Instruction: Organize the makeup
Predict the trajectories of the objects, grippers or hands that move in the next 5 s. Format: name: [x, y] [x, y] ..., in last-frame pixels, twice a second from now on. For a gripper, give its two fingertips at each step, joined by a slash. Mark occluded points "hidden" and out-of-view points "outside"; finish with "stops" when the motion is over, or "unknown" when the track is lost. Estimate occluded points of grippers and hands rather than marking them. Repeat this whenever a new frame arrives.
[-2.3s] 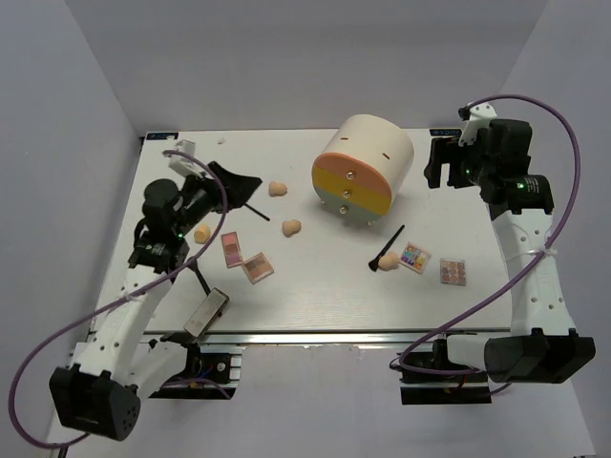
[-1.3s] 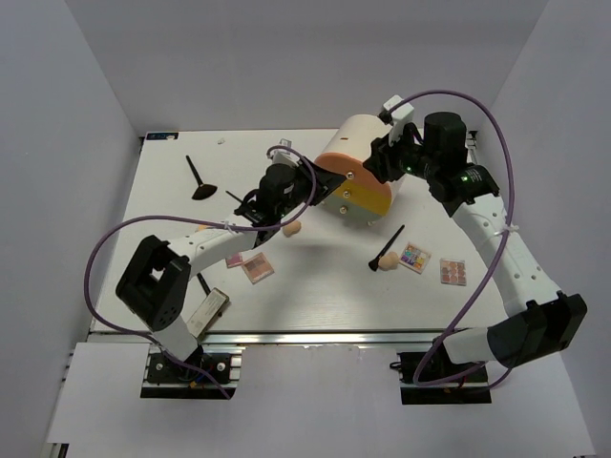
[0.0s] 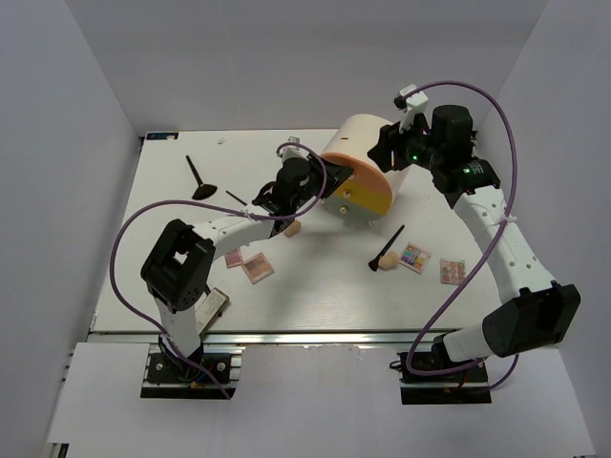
orange rounded drawer: [354, 172] [355, 172] [356, 172] [357, 174] [353, 179] [351, 182] stops
robot's left gripper: [347, 174]/[351, 170] [348, 175]/[351, 170] [348, 177]/[353, 170] [353, 176]/[356, 171] [346, 183]/[349, 179] [340, 195]/[343, 190] [328, 195]/[340, 182] [274, 201]/[278, 198] [237, 237]/[257, 224] [230, 247]/[256, 236] [228, 256]/[255, 246]
robot's right gripper: [369, 152]/[384, 144] [370, 151]/[386, 144] [371, 152]/[387, 144] [372, 152]/[389, 144] [374, 154]/[390, 147] [373, 156]/[391, 147] [367, 175]/[389, 154] [372, 224]/[377, 204] [389, 276]/[391, 259] [401, 271]/[417, 252] [396, 280]/[404, 258]

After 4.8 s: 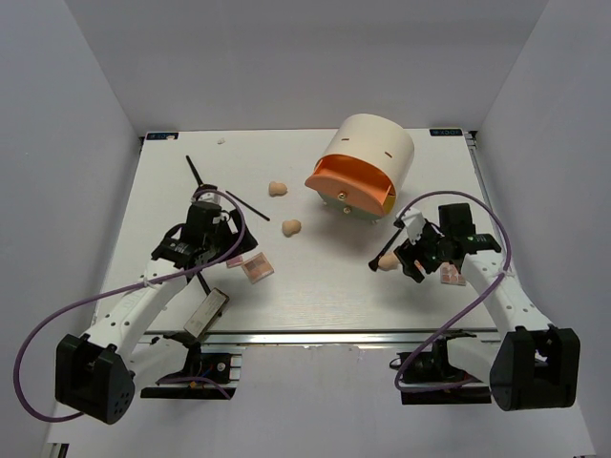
beige makeup sponge: [389, 261] [389, 261] [388, 262] [384, 255] [369, 208] [365, 162] [370, 177] [365, 185] hidden [356, 185] hidden
beige makeup sponge: [291, 227] [291, 227] [291, 227] [291, 227] [291, 227] [291, 227] [291, 227] [293, 226] [291, 212] [310, 148] [345, 161]
robot's left gripper: [229, 252]/[255, 242] [229, 256]/[255, 246] [231, 257]/[256, 244] [238, 255]/[262, 242] [256, 250]/[276, 238] [263, 232]/[282, 222] [276, 226]/[294, 216] [285, 231]/[296, 226] [287, 221]/[287, 221] [307, 148]/[307, 148] [336, 163]/[341, 164]
robot's right gripper: [404, 271]/[420, 253] [395, 275]/[399, 257] [388, 264]/[390, 250] [388, 260]/[388, 260] [373, 199]/[373, 199] [369, 158]/[369, 158] [364, 174]/[373, 165] [365, 173]/[376, 162] [370, 175]/[391, 153] [387, 167]/[387, 167] [389, 174]/[393, 170]

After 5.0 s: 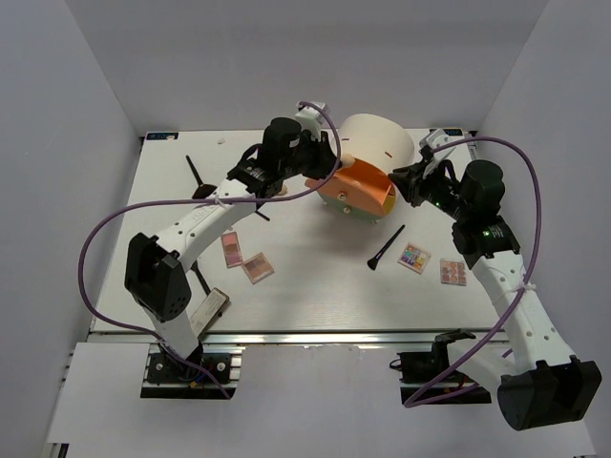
beige makeup sponge: hidden [356, 185] [356, 185] hidden hidden hidden [356, 185] [356, 185] [360, 185] [377, 187] [375, 187]
peach makeup sponge: hidden hidden [201, 234] [201, 234] [201, 234] [202, 234] [280, 175] [330, 149] [342, 173] [325, 175] [325, 175]
robot's left gripper: [337, 162]/[340, 163] [332, 145]/[345, 148] [214, 207]/[226, 195] [192, 232]/[206, 222] [196, 232]/[209, 228] [201, 232]/[203, 232] [271, 173]/[273, 172] [326, 144]/[328, 144] [334, 165]/[348, 168] [277, 144]/[285, 138] [270, 194]/[280, 181]
robot's right gripper: [389, 173]/[393, 170] [380, 183]/[390, 172] [331, 244]/[332, 231] [320, 263]/[324, 247] [321, 258]/[325, 240] [319, 250]/[322, 231] [359, 163]/[359, 163] [385, 158]/[385, 158] [386, 161]/[388, 160] [389, 166]/[391, 165] [391, 175]/[394, 174]

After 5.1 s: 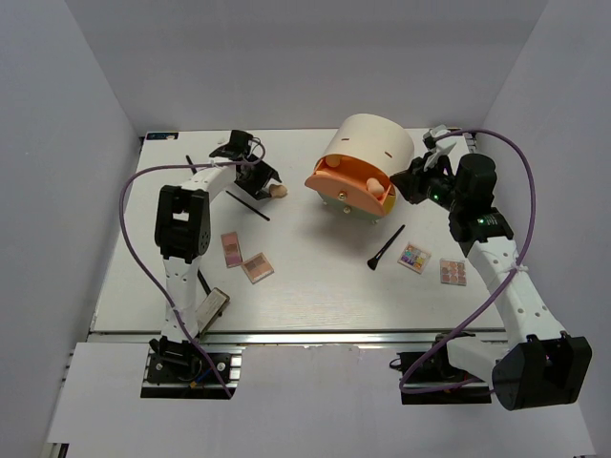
orange rounded drawer: [349, 184] [349, 184] [349, 184] [349, 184] [349, 184] [349, 184] [350, 184] [352, 180] [358, 172] stops
beige makeup sponge: [375, 187] [369, 187] [357, 185] [350, 182] [350, 182] [351, 182] [352, 182] hidden hidden hidden hidden
beige makeup sponge: [278, 191] [279, 188] [279, 187] [281, 178] [306, 140] [349, 165] [362, 162] hidden hidden hidden hidden
robot's left gripper: [270, 195]/[279, 182] [267, 196]/[275, 185] [275, 186]/[276, 184] [269, 180]/[270, 178] [313, 140]/[313, 139] [336, 166]/[344, 160] [332, 143]/[332, 143] [284, 179]/[293, 171] [293, 196]/[301, 186] [331, 203]/[335, 198] [348, 208]/[356, 198]
robot's right gripper: [391, 176]/[394, 175] [392, 177]/[395, 175] [392, 180]/[395, 178] [397, 176]/[400, 175] [395, 178]/[398, 176] [387, 186]/[400, 176] [357, 208]/[357, 208] [359, 193]/[359, 193] [357, 184]/[365, 175] [358, 184]/[358, 184] [383, 177]/[383, 177]

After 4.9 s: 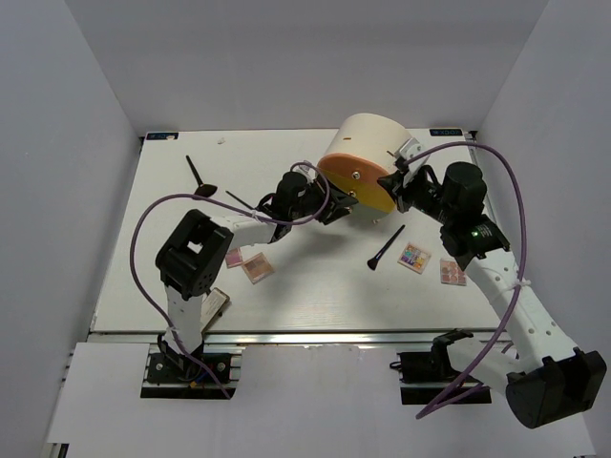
yellow drawer: [355, 191] [355, 191] [350, 197] [346, 203] stops
multicolored eyeshadow palette: [414, 258] [414, 258] [414, 258] [414, 258] [414, 258] [414, 258] [414, 255] [409, 248] [373, 221] [350, 195] [356, 192]
robot's left gripper: [349, 210]/[356, 200] [349, 198]/[355, 190] [347, 200]/[349, 196] [334, 218]/[337, 214] [326, 219]/[338, 205] [262, 209]/[279, 196] [237, 237]/[259, 223] [230, 248]/[256, 239] [230, 256]/[257, 254] [236, 257]/[262, 250] [238, 266]/[262, 255]
robot's right gripper: [378, 178]/[378, 178] [384, 183]/[384, 183] [387, 188]/[387, 188] [388, 197]/[388, 197] [389, 236]/[405, 216] [408, 279]/[423, 258] [409, 265]/[425, 246] [408, 258]/[422, 242] [387, 249]/[395, 223] [349, 200]/[369, 180] [355, 200]/[376, 181]

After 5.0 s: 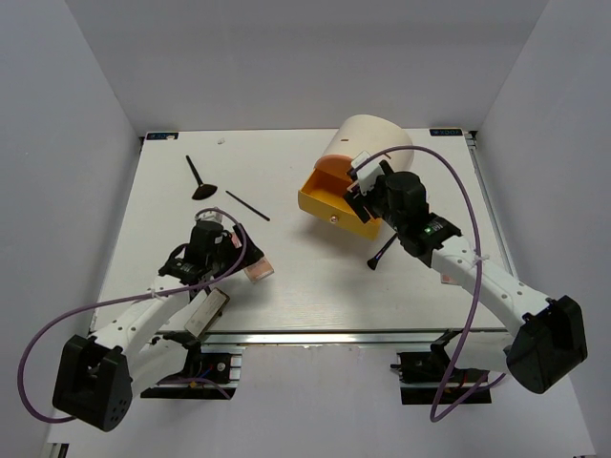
multicolored eyeshadow palette: [356, 192] hidden [356, 211] stops
square brown eyeshadow palette: [258, 268] [258, 268] [259, 267] [259, 267] [259, 266] [292, 208] [322, 182] [333, 190] [335, 199] stops
pink round-pan eyeshadow palette: [453, 272] [453, 272] [453, 272] [453, 272] [453, 272] [453, 272] [453, 272] [453, 272] [453, 272] [454, 271] [439, 250]
robot's left gripper: [237, 265]/[262, 254] [243, 274]/[268, 263] [249, 267]/[276, 256] [243, 272]/[270, 261] [250, 269]/[271, 261] [282, 216]/[304, 208] [316, 173]/[337, 170] [315, 173]/[342, 169] [283, 171]/[296, 166] [229, 225]/[251, 212] [220, 230]/[243, 215]
robot's right gripper: [355, 197]/[376, 179] [354, 204]/[378, 181] [363, 194]/[390, 173] [375, 189]/[405, 170] [376, 190]/[406, 172] [403, 180]/[403, 180] [410, 194]/[420, 189] [415, 223]/[444, 210] [432, 253]/[462, 250] [438, 270]/[468, 269] [446, 269]/[469, 270]

